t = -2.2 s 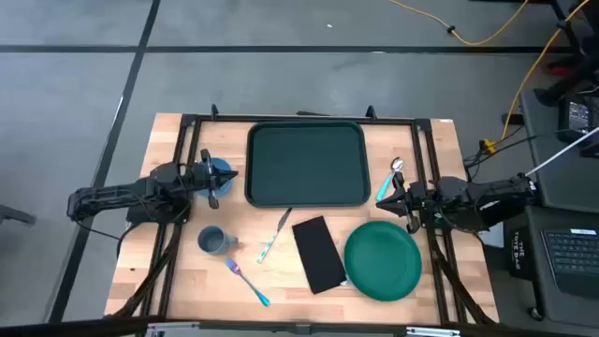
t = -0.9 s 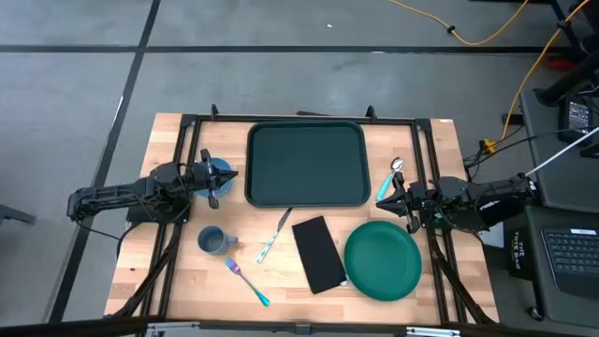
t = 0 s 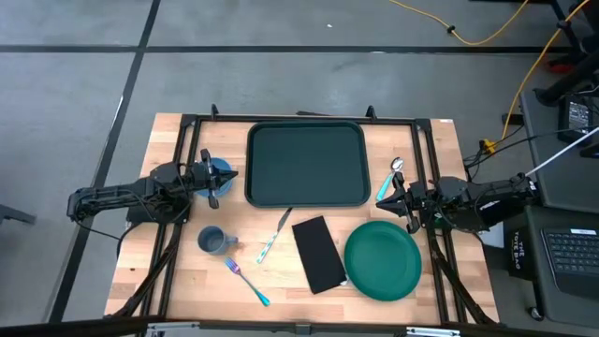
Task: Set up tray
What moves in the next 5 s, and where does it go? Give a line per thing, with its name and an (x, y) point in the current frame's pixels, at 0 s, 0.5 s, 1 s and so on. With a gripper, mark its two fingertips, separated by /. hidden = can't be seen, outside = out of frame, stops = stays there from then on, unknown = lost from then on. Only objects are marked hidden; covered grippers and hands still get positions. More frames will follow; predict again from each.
robot's left gripper: (238, 173)/(238, 174) (238, 173)/(238, 174) (238, 173)/(238, 174) (238, 173)/(238, 174) (238, 173)/(238, 174) (238, 173)/(238, 174) (238, 173)/(238, 174) (234, 166)/(234, 166) (237, 163)/(237, 163) (251, 157)/(251, 157) (254, 170)/(254, 170)
robot's right gripper: (377, 206)/(377, 205) (377, 206)/(377, 205) (377, 206)/(377, 205) (377, 206)/(377, 205) (377, 206)/(377, 205) (377, 206)/(377, 205) (377, 203)/(377, 202) (376, 200)/(376, 198) (385, 175)/(385, 175) (365, 165)/(365, 164) (354, 168)/(354, 167)

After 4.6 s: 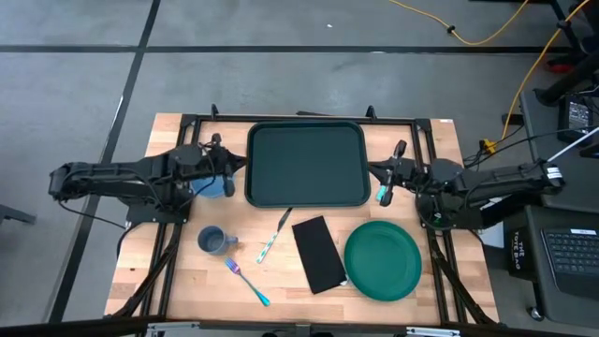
robot's left gripper: (252, 160)/(252, 161) (254, 176)/(254, 176) (239, 204)/(239, 204) (227, 228)/(227, 228) (224, 234)/(224, 234) (223, 234)/(223, 235) (218, 235)/(218, 236) (218, 231)/(219, 231) (219, 222)/(224, 229) (217, 232)/(224, 243) (218, 243)/(224, 254)
robot's right gripper: (362, 164)/(362, 163) (352, 169)/(353, 167) (349, 171)/(350, 171) stops

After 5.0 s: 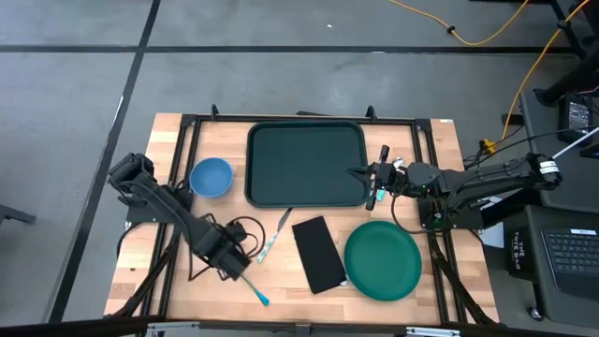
gray-blue mug: hidden hidden hidden hidden (215, 241) (215, 241) (215, 241) (215, 241) (216, 239) (221, 232) (234, 216)
robot's left gripper: (218, 243)/(224, 254) (220, 241)/(225, 253) (217, 246)/(222, 257) (217, 246)/(222, 257) (218, 245)/(223, 257) (217, 246)/(222, 257) (218, 248)/(222, 255) (219, 250)/(220, 254) (220, 251)/(220, 252) (221, 241)/(221, 241) (237, 225)/(237, 225)

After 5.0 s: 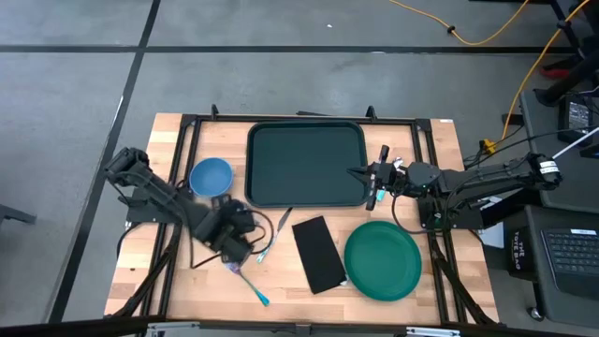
gray-blue mug: (234, 216) (254, 183) (270, 154) (269, 142) (268, 132) stops
robot's left gripper: (237, 225)/(237, 225) (253, 185)/(253, 185) (265, 155)/(265, 155) (267, 140)/(267, 140) (267, 135)/(267, 135) (269, 137)/(269, 137) (272, 134)/(272, 134) (272, 133)/(272, 135) (272, 132)/(273, 137) (281, 121)/(282, 128) (280, 124)/(280, 125)

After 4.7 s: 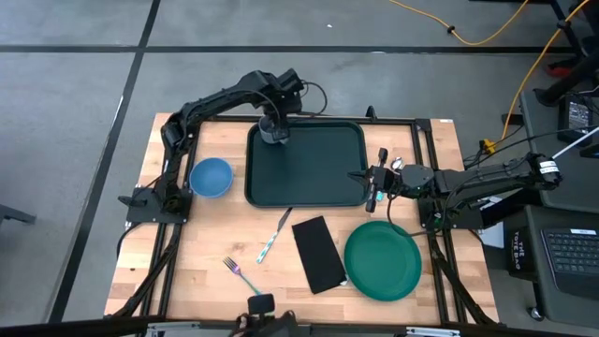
robot's left gripper: (282, 120)/(283, 126) (276, 130)/(276, 130) (257, 162)/(257, 162) (230, 186)/(230, 186) (227, 186)/(228, 187) (218, 184)/(224, 190) (224, 184)/(229, 190) (223, 190)/(227, 195) (222, 191)/(227, 197) (223, 190)/(227, 196) (235, 175)/(238, 182)

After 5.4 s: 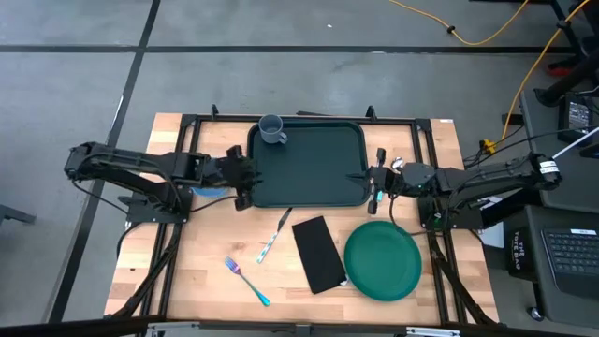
green plate: (383, 260) (383, 260) (383, 260) (383, 260) (383, 260) (383, 260) (383, 260) (383, 259) (384, 258) (379, 262) (369, 262)
robot's left gripper: (262, 175)/(263, 181) (278, 189)/(278, 190) stops
robot's right gripper: (346, 178)/(347, 177) (371, 190)/(371, 190) (400, 219)/(400, 219) (411, 233)/(411, 232) (410, 232)/(411, 232) (406, 236)/(412, 231) (401, 233)/(410, 226) (405, 239)/(414, 233) (402, 241)/(409, 235) (399, 246)/(405, 242) (397, 243)/(397, 242)

